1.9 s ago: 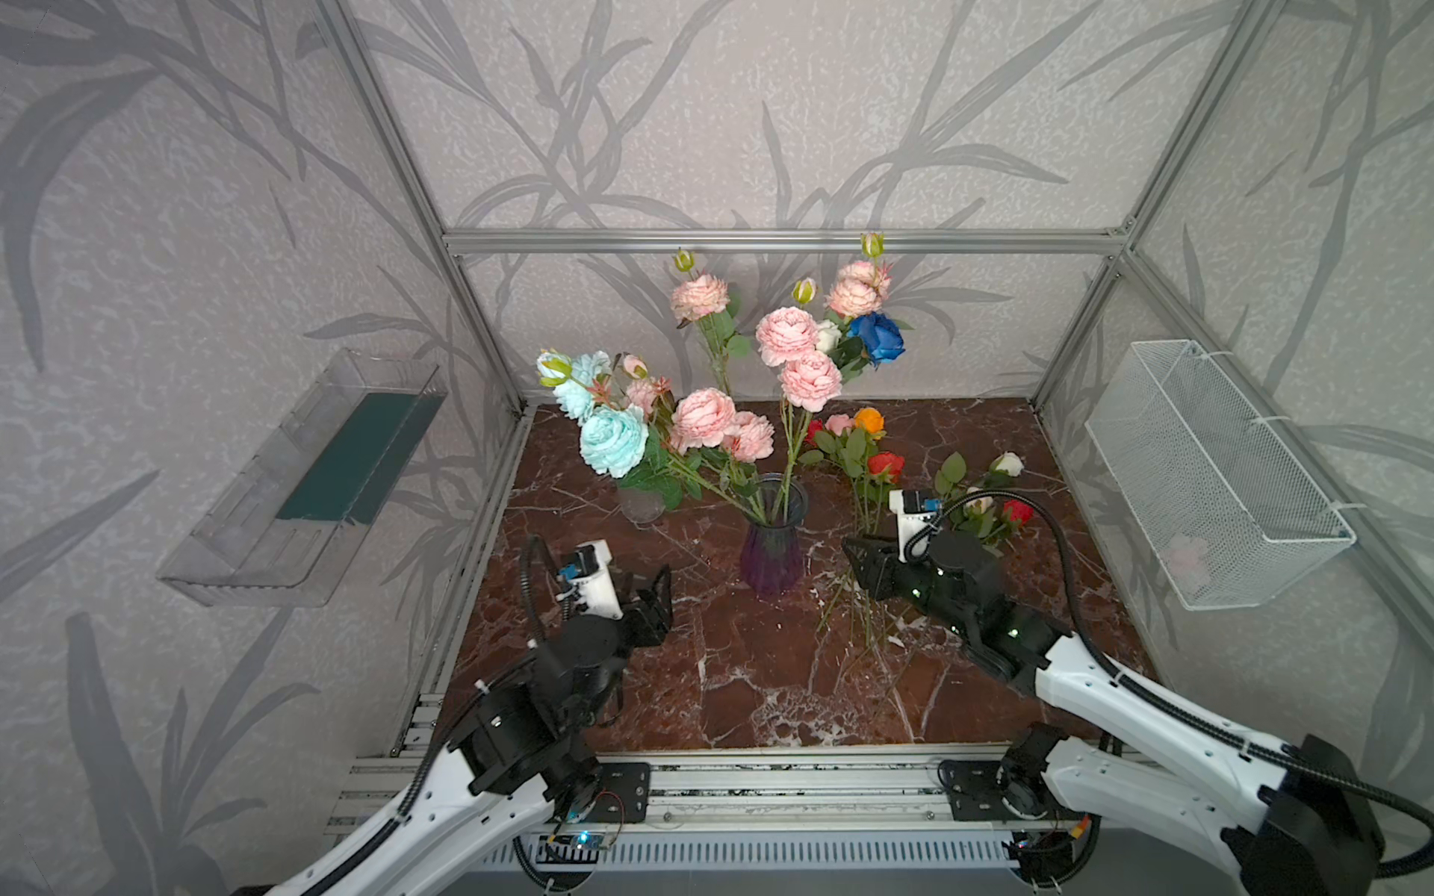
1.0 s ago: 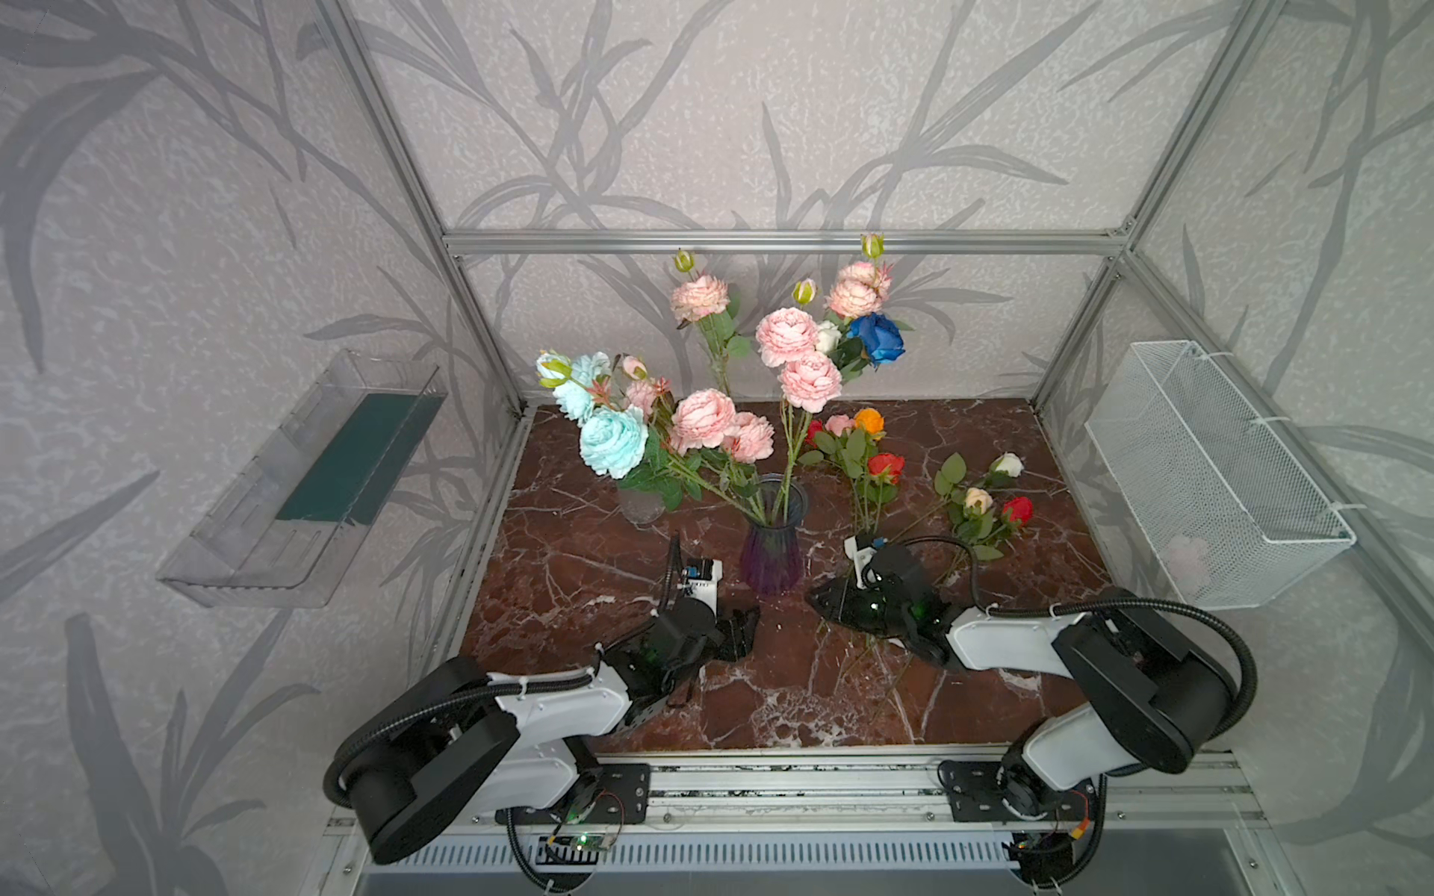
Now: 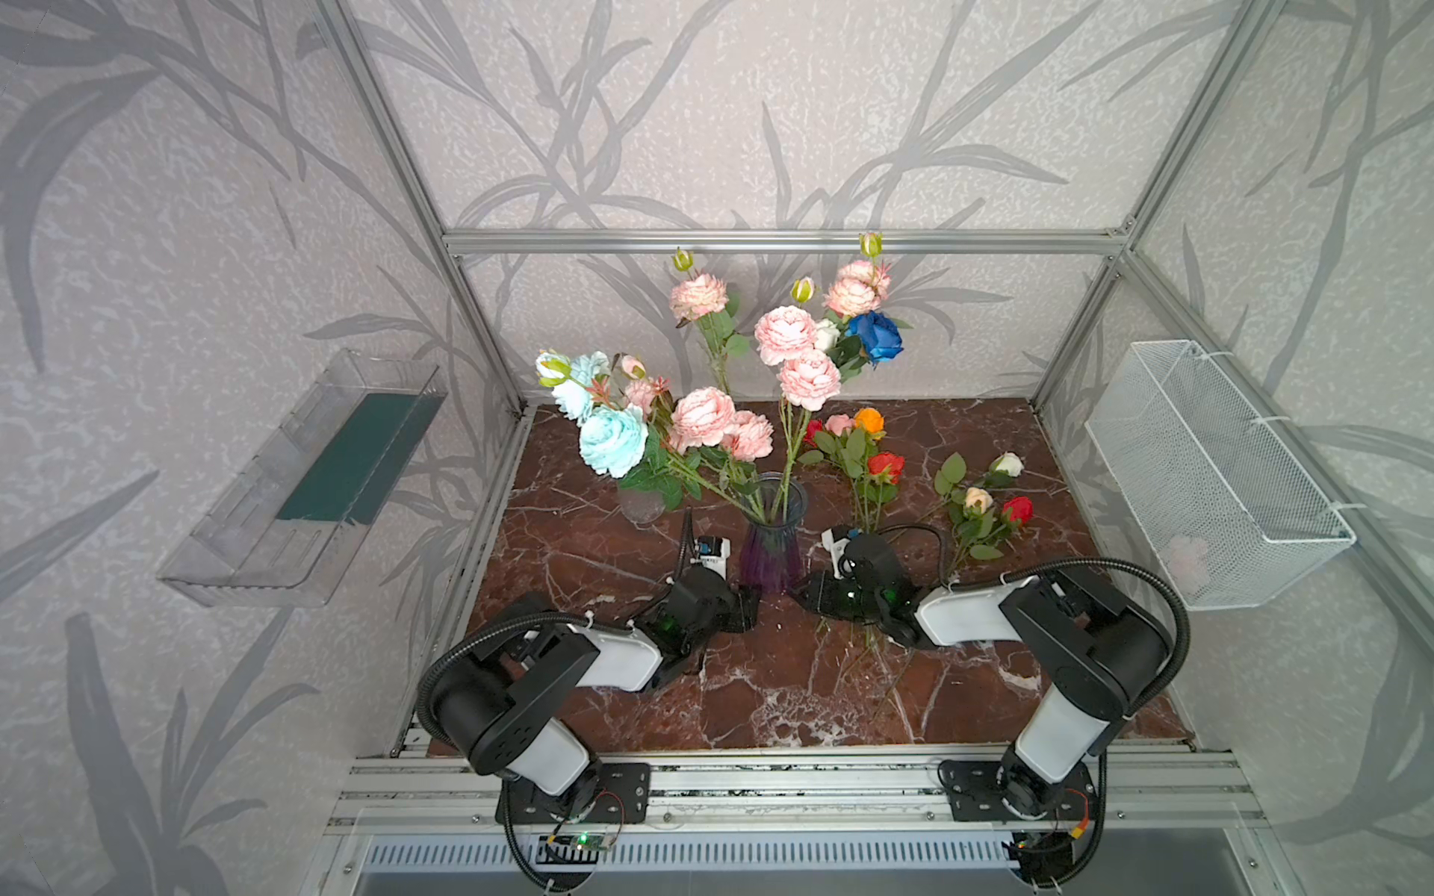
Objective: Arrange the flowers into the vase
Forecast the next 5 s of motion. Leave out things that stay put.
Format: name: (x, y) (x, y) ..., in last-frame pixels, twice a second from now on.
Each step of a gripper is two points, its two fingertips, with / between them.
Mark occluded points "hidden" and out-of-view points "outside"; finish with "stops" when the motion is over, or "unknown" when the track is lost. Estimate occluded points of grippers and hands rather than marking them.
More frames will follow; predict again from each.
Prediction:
purple glass vase: (773, 535) (773, 526) (773, 507) (771, 488) (773, 477) (773, 471) (770, 462) (767, 455) stops
robot's left gripper: (732, 585)/(761, 587) (735, 576)/(763, 577) (736, 558)/(764, 558) (732, 531)/(758, 529) (729, 520)/(754, 517) (730, 516)/(754, 512) (730, 508)/(754, 504) (727, 499)/(751, 494) (723, 501)/(748, 496) (707, 499)/(734, 494) (611, 424)/(650, 412)
robot's right gripper: (789, 591)/(799, 595) (791, 579)/(801, 583) (790, 570)/(799, 573) (780, 549)/(789, 553) (778, 531)/(786, 535) (776, 523)/(784, 527) (773, 515)/(781, 519) (768, 506)/(776, 510) (767, 503)/(775, 507) (777, 514)/(788, 519) (783, 498)/(799, 501)

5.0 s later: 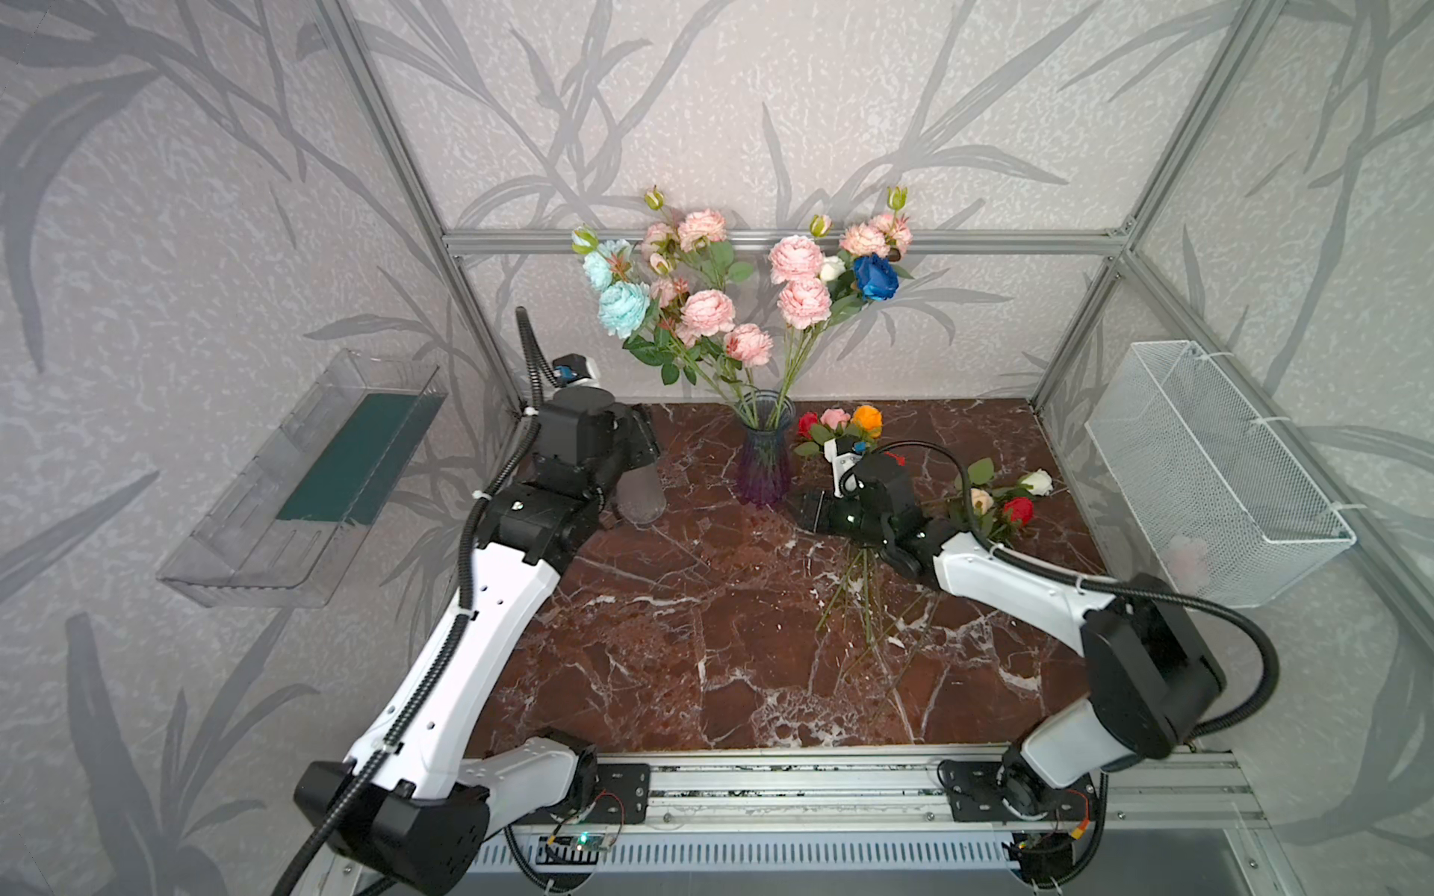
clear frosted vase: (636, 475) (636, 475) (636, 475) (636, 475) (635, 475) (631, 476) (629, 476) (642, 478) (674, 507) (719, 535) (764, 562)
robot's left gripper: (611, 424)/(650, 412) (578, 467)/(610, 453) (580, 447)/(608, 435) (591, 448)/(616, 437) (599, 447)/(618, 439) (602, 447)/(616, 443) (601, 453)/(607, 451) (605, 465)/(609, 464) (648, 505)/(652, 505) (715, 548)/(719, 549) (766, 547)/(770, 549)
robot's right gripper: (783, 498)/(799, 501) (816, 516)/(837, 514) (822, 530)/(844, 527) (831, 531)/(853, 528) (834, 535)/(857, 532) (836, 536)/(858, 534) (840, 533)/(862, 531) (844, 530)/(865, 528) (847, 529)/(869, 527) (860, 529)/(884, 527) (874, 524)/(898, 523)

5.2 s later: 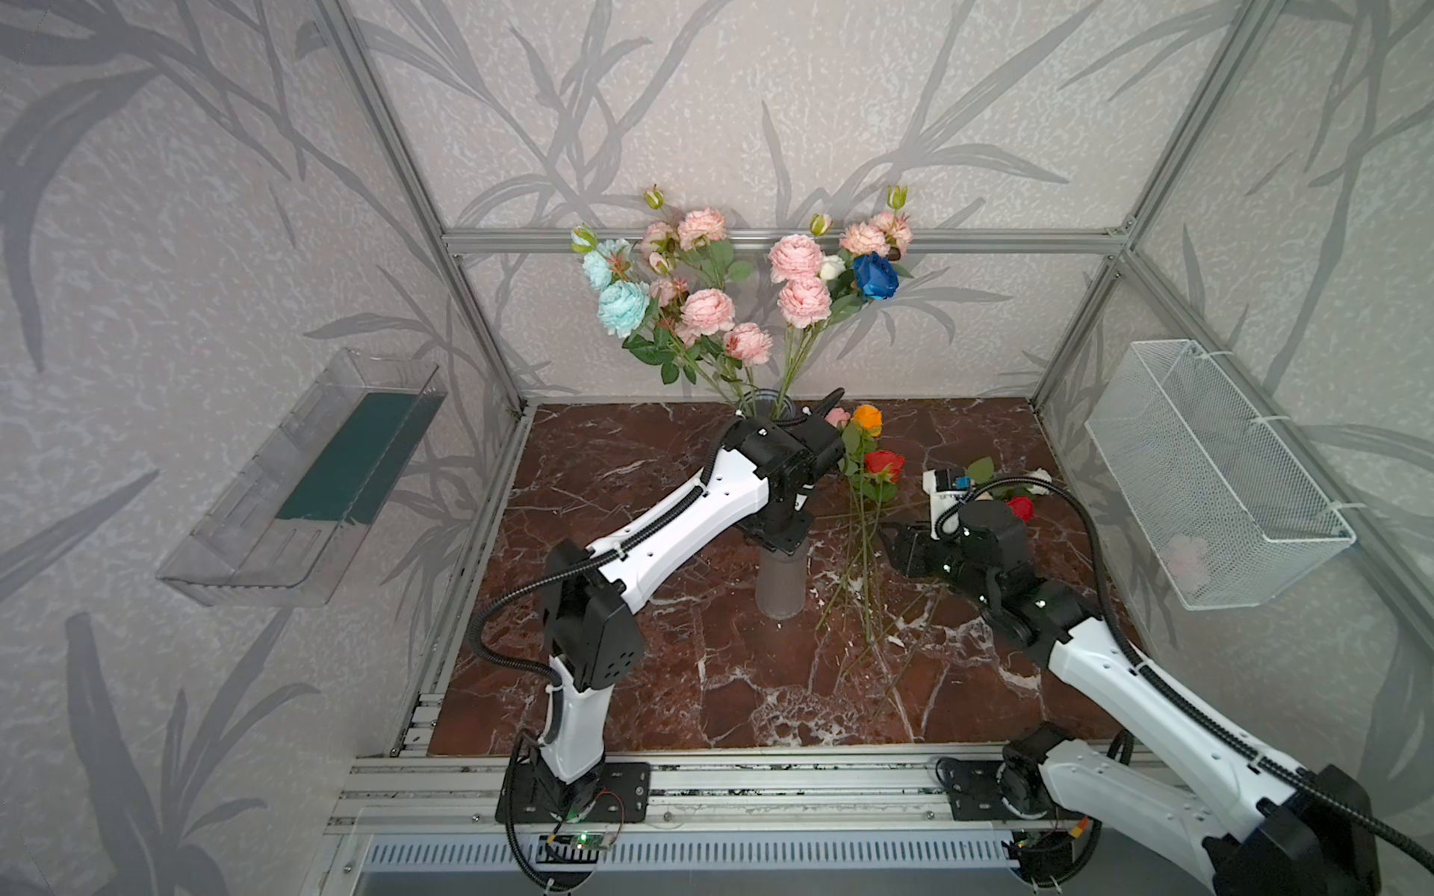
orange rose: (865, 488) (865, 488) (865, 488) (865, 488) (868, 485) (884, 469) (928, 417) (912, 369) (852, 332) (809, 379) (766, 426)
robot's left gripper: (772, 542)/(775, 544) (760, 510)/(786, 527) (687, 447)/(738, 461) (620, 463)/(668, 454) (625, 460)/(672, 451) (634, 461)/(680, 454) (641, 461)/(687, 455) (649, 459)/(693, 453) stops
robot's right gripper: (878, 527)/(902, 526) (879, 531)/(904, 531) (874, 497)/(883, 498) (852, 481)/(865, 484) (855, 482)/(863, 484) (870, 479)/(871, 480) (924, 445)/(925, 445) (898, 378)/(899, 377) (834, 386)/(835, 385) (785, 472)/(795, 467) (809, 471)/(826, 464)

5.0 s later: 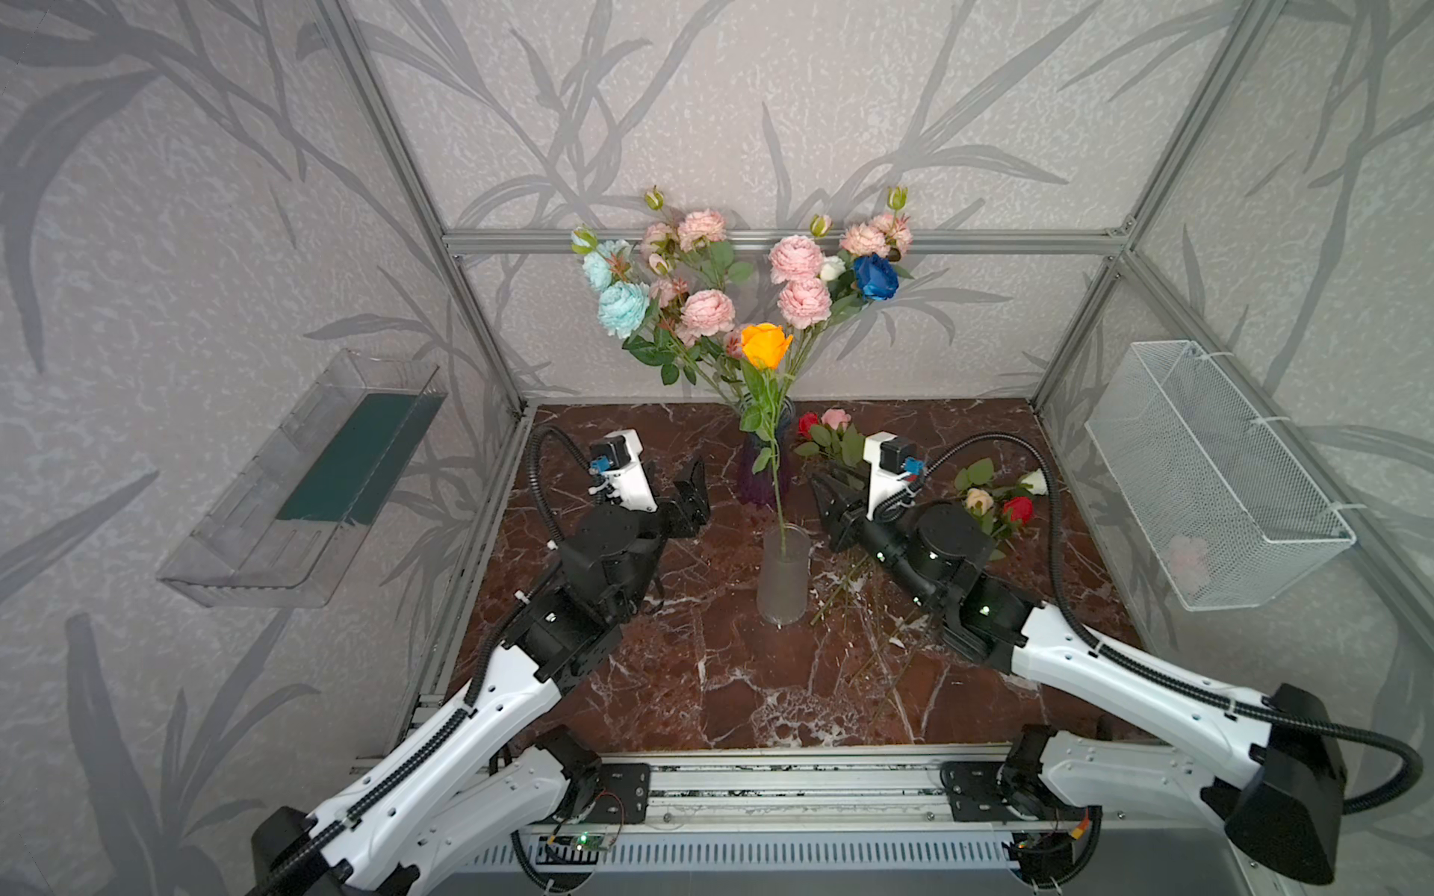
pink rose: (849, 488) (849, 488) (849, 488) (849, 488) (852, 481) (864, 446) (918, 401) (893, 356) (848, 333) (810, 390) (850, 338)
robot's left gripper: (657, 460)/(701, 457) (678, 464)/(720, 464) (711, 476)/(752, 484) (721, 481)/(763, 494) (722, 482)/(765, 496) (718, 480)/(762, 494) (642, 468)/(696, 462) (639, 478)/(669, 452) (663, 477)/(687, 453) (673, 477)/(697, 454) (675, 478)/(698, 455)
robot's right gripper: (809, 471)/(826, 464) (860, 483)/(878, 485) (838, 481)/(857, 481) (843, 499)/(854, 499) (849, 497)/(849, 497) (861, 468)/(861, 468) (904, 459)/(905, 459) (913, 378)/(913, 378) (824, 408)/(825, 408) (803, 454)/(804, 454) (837, 412)/(837, 411)

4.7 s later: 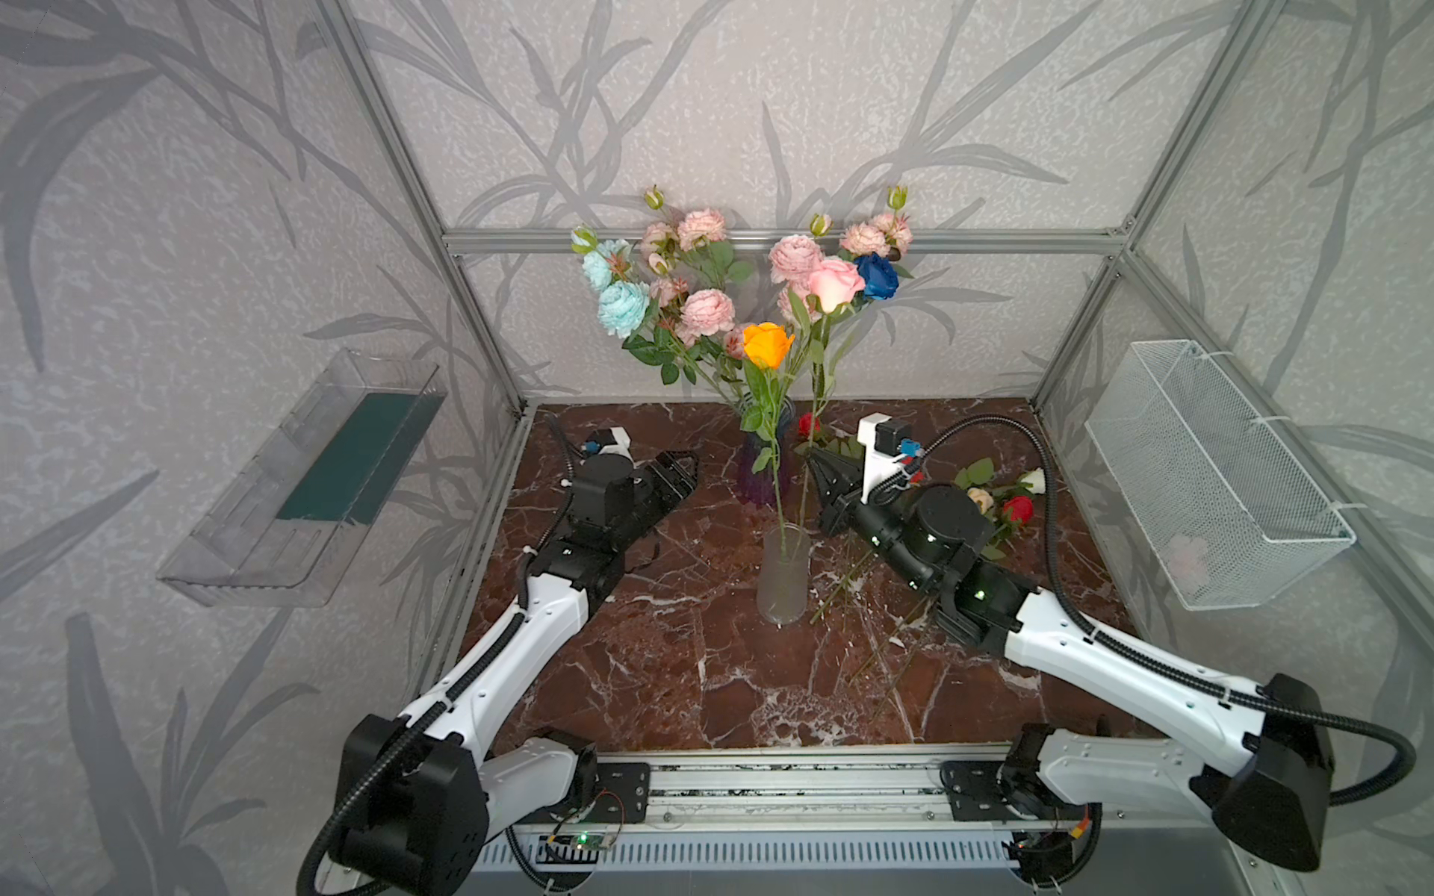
pink rose: (818, 381) (872, 309) (827, 370) (805, 439) stops
red rose: (878, 522) (878, 522) (878, 522) (878, 522) (878, 522) (878, 522) (878, 522) (876, 522) (875, 522) (883, 509) (907, 476)
robot's left gripper: (673, 477)/(697, 454) (677, 477)/(701, 455) (683, 478)/(706, 456) (689, 479)/(712, 459) (691, 474)/(716, 458) (726, 465)/(751, 469) (807, 518)/(829, 540) (804, 519)/(829, 542) (804, 520)/(830, 543) (804, 519)/(829, 542) (791, 508)/(820, 530)
robot's right gripper: (808, 450)/(808, 450) (842, 397)/(842, 397) (815, 432)/(816, 431) (796, 479)/(807, 476) (844, 475)/(859, 471) (870, 494)/(885, 496) (879, 512)/(894, 519) (882, 505)/(895, 511) (881, 519)/(888, 522) (889, 518)/(890, 519) (905, 498)/(906, 499)

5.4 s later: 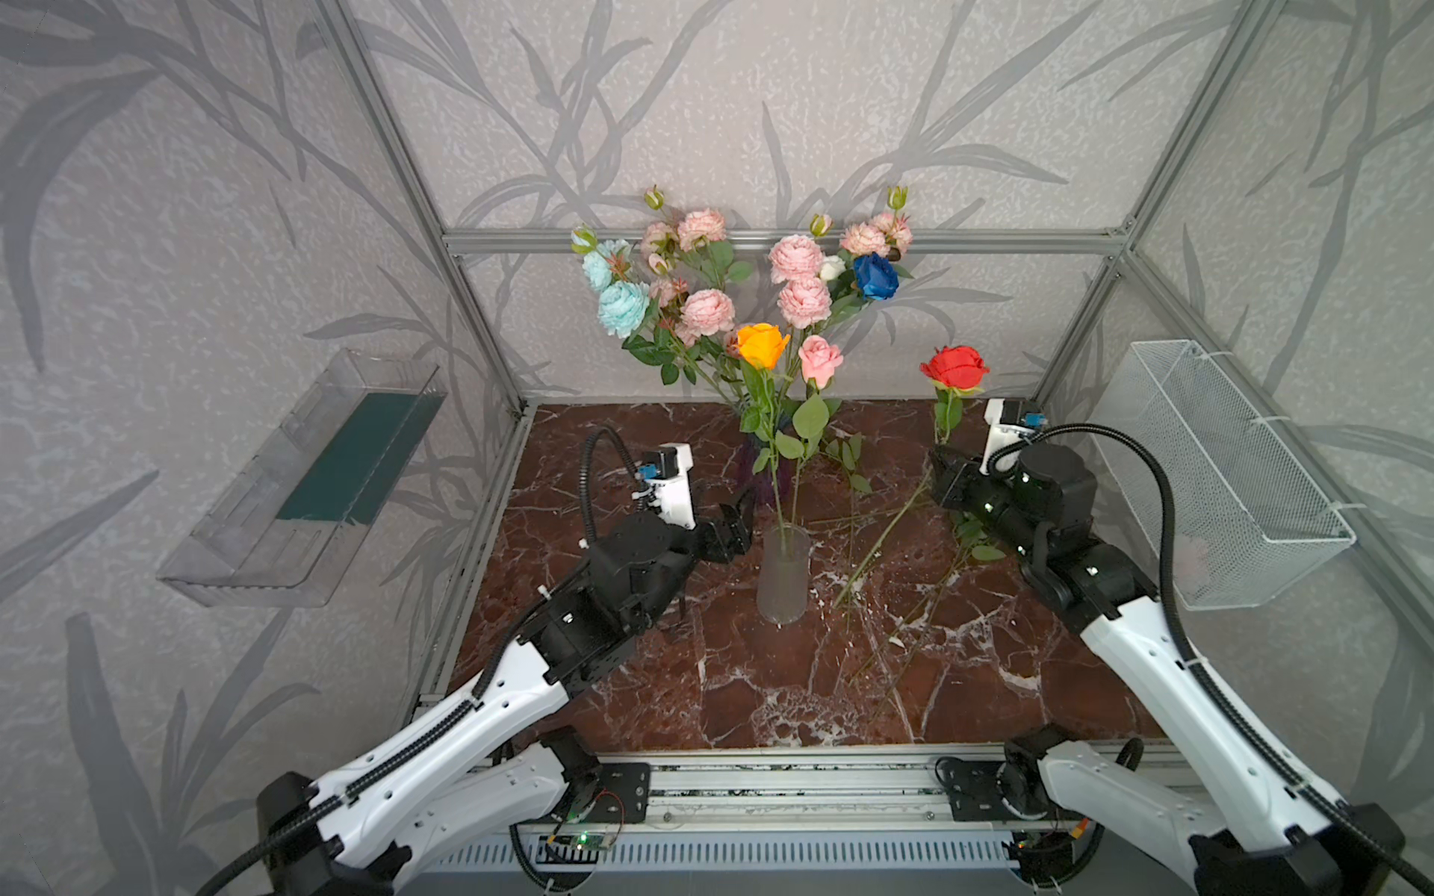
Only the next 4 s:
red rose: (925, 450) (866, 408) (822, 374) (800, 435) (782, 484) stops
robot's left gripper: (706, 480)/(752, 484) (615, 476)/(660, 453) (628, 477)/(670, 455) (634, 476)/(676, 456) (641, 475)/(682, 456) (713, 471)/(745, 476) (821, 541)/(847, 573) stops
robot's right gripper: (931, 448)/(932, 448) (885, 380)/(886, 379) (831, 385)/(833, 384) (798, 455)/(808, 451) (816, 467)/(832, 460) (936, 461)/(956, 463) (919, 516)/(940, 529) (895, 517)/(907, 535) (903, 499)/(911, 514)

